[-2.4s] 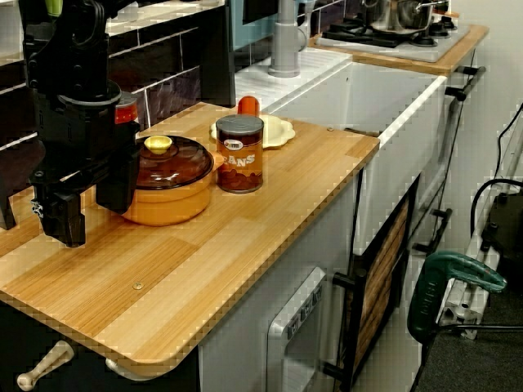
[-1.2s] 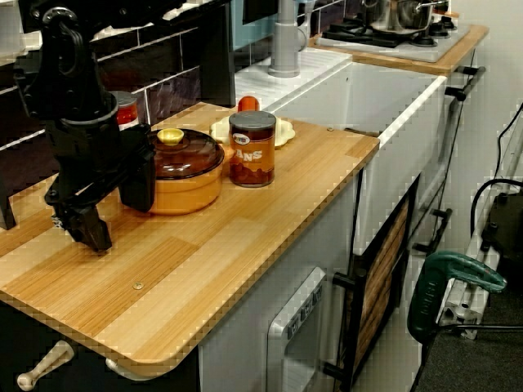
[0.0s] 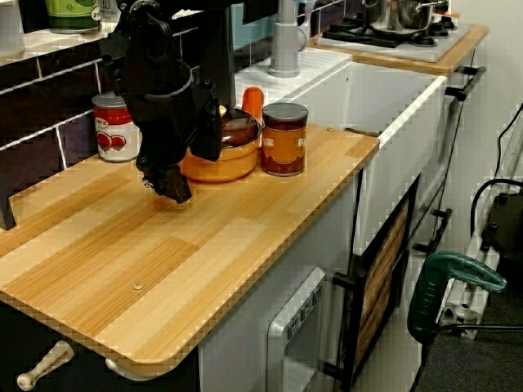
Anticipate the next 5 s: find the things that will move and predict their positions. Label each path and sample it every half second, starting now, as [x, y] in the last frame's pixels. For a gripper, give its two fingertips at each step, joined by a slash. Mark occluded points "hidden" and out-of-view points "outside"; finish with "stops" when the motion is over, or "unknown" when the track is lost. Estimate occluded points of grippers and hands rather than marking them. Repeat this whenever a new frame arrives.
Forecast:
black robot gripper: [182, 200]/[210, 159] [193, 159]/[227, 125] [208, 128]/[245, 100] [226, 115]/[261, 92] [234, 106]/[269, 87] [242, 97]/[278, 81] [248, 94]/[289, 78] [249, 117]/[295, 102] [258, 141]/[304, 127] [267, 165]/[314, 153] [271, 172]/[318, 160]

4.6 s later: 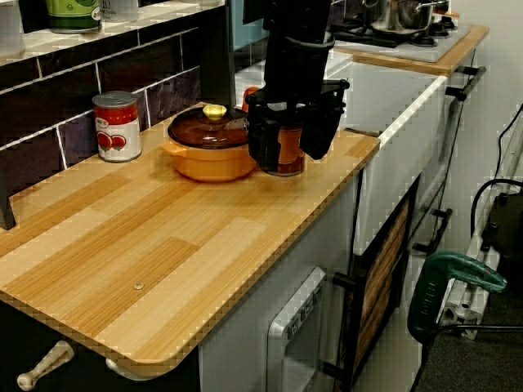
orange can of beans: [284, 140] [284, 140] [288, 136] [297, 127] [307, 121] [311, 118] [311, 118] [311, 118] [311, 118] [312, 115] [313, 112]
black robot gripper: [269, 170]/[315, 158] [272, 173]/[318, 160] [278, 170]/[324, 156] [289, 157]/[333, 142] [305, 146]/[346, 130] [313, 142]/[353, 126] [314, 143]/[354, 127] [315, 144]/[355, 127] [320, 150]/[358, 131] [324, 150]/[362, 130] [326, 142]/[364, 121]

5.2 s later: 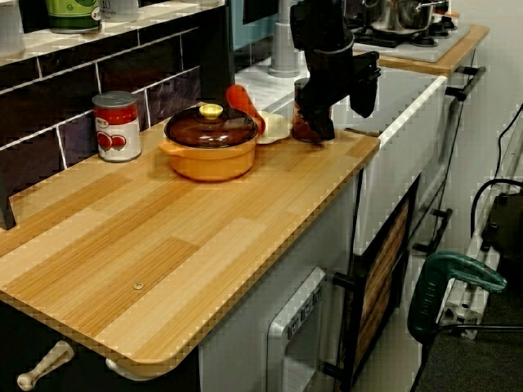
orange can of beans: [313, 110] [312, 109] [311, 108] [311, 106] [310, 105] [310, 102] [309, 101] [308, 100] hidden hidden hidden
black robot gripper: [327, 139]/[364, 117] [326, 132]/[363, 111] [325, 126]/[361, 105] [325, 119]/[360, 99] [327, 124]/[361, 102] [329, 132]/[363, 108] [327, 134]/[361, 109] [317, 129]/[354, 104] [313, 121]/[350, 96] [309, 111]/[347, 88] [306, 102]/[345, 80]

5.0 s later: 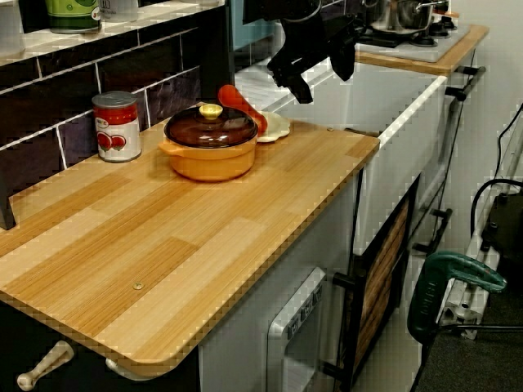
red toy sausage: [244, 109] [244, 109] [244, 109] [244, 109] [244, 109] [244, 109] [244, 110] [243, 112] [243, 114] [246, 95] [241, 89]
black robot gripper: [306, 102]/[345, 80] [288, 94]/[328, 79] [273, 90]/[313, 79] [261, 92]/[302, 83] [250, 95]/[291, 87] [232, 103]/[273, 99] [221, 111]/[262, 109] [226, 115]/[261, 112] [234, 118]/[260, 114] [238, 103]/[263, 94] [233, 101]/[260, 87]

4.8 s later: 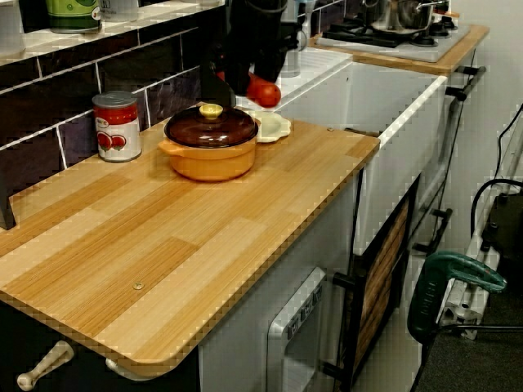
red toy sausage: [248, 84] [231, 96] [214, 108] [197, 133] [181, 167] [165, 199] [154, 221] [150, 229] stops
black robot gripper: [240, 95]/[266, 82] [223, 110]/[251, 94] [206, 125]/[236, 105] [190, 152]/[220, 131] [174, 185]/[205, 166] [160, 213]/[193, 194] [151, 214]/[195, 193] [153, 189]/[200, 166] [162, 146]/[207, 122] [174, 134]/[220, 115] [187, 122]/[234, 107]

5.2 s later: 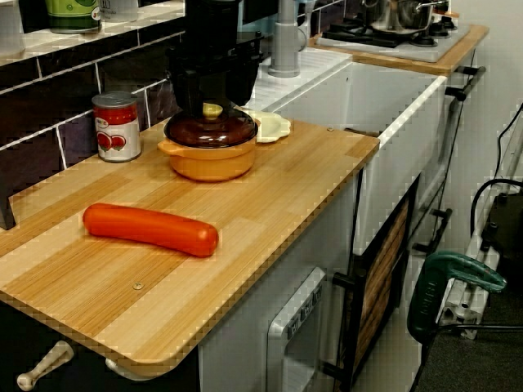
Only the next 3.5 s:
glass lid with yellow knob: [211, 127] [211, 127] [211, 127] [211, 127] [212, 125] [215, 123] [218, 120] [218, 139]
black robot gripper: [192, 117]/[239, 105] [188, 116]/[235, 105] [188, 116]/[231, 107] [195, 120]/[228, 111] [200, 121]/[227, 112] [203, 118]/[229, 109] [205, 115]/[231, 105] [206, 134]/[233, 122]

